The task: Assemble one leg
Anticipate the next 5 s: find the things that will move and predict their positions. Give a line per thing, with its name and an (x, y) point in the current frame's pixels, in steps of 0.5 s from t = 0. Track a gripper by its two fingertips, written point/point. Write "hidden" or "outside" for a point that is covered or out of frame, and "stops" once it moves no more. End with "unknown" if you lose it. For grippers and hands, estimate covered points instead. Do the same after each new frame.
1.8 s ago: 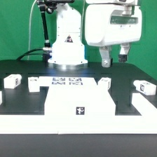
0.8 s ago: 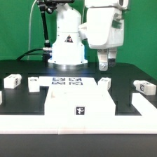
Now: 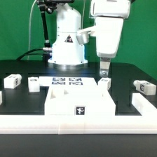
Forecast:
white square tabletop: (79, 101) (79, 101) (79, 101) (79, 101) (79, 101) (79, 101) (78, 100) (80, 100) (86, 102) (102, 104) (108, 107)
gripper: (103, 76)/(103, 71) (87, 77)/(85, 72) (87, 79)/(85, 73) (82, 84)/(81, 78) (82, 91)/(81, 84) (80, 95)/(79, 88) (80, 92)/(80, 91) (80, 92)/(80, 91) (82, 93)/(82, 93) (97, 96)/(97, 95) (104, 98)/(104, 98)

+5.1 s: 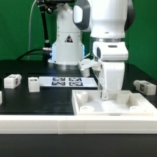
gripper: (104, 98)/(103, 98) (105, 101)/(101, 95) (106, 103)/(101, 94) (116, 85)/(113, 79) (119, 83)/(119, 78) (124, 82)/(135, 78) (138, 80)/(154, 77) (142, 81)/outside (143, 83)/outside (141, 85)/outside (139, 87)/(156, 86)

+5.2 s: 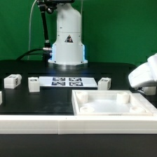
white table leg with tags: (145, 87) (145, 87) (144, 88) (142, 86) (141, 75) (139, 65) (136, 62) (136, 65) (138, 68) (145, 80) (144, 81)
gripper: (139, 89)/(156, 87) (137, 90)/(154, 89) (142, 90)/(149, 90) (140, 89)/(148, 88) (136, 63)/(144, 62) (136, 68)/(144, 66) (134, 59)/(142, 58) (134, 58)/(143, 57) (133, 60)/(143, 59) (141, 73)/(153, 72) (139, 74)/(151, 73)

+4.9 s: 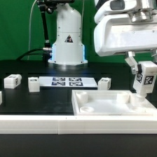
white table leg with tags: (144, 80) (141, 84) (142, 88) (141, 93) (142, 95) stops
gripper: (140, 73)/(152, 72) (138, 76)/(149, 75) (137, 81)/(149, 80) (136, 85)/(148, 84) (136, 88)/(148, 87) (129, 89)/(154, 87) (129, 88)/(155, 86) (142, 79)/outside (143, 83)/outside (133, 84)/outside (129, 86)/(156, 82)

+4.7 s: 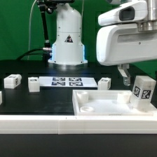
gripper: (131, 85)/(156, 80) (125, 86)/(153, 83) (128, 87)/(154, 84) (134, 86)/(146, 85) (133, 86)/(147, 85) (134, 85)/(148, 87) (141, 85)/(152, 88) (136, 84)/(156, 89) (130, 86)/outside (128, 90)/outside (134, 90)/(151, 89)

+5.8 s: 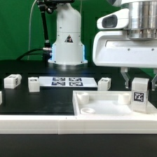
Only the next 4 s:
gripper: (133, 89)/(147, 90) (136, 87)/(147, 90) (137, 87)/(146, 90) (129, 87)/(156, 92) (124, 90)/(156, 92) (128, 91)/outside (132, 91)/(151, 89) (135, 91)/(148, 90) (134, 90)/(148, 91)

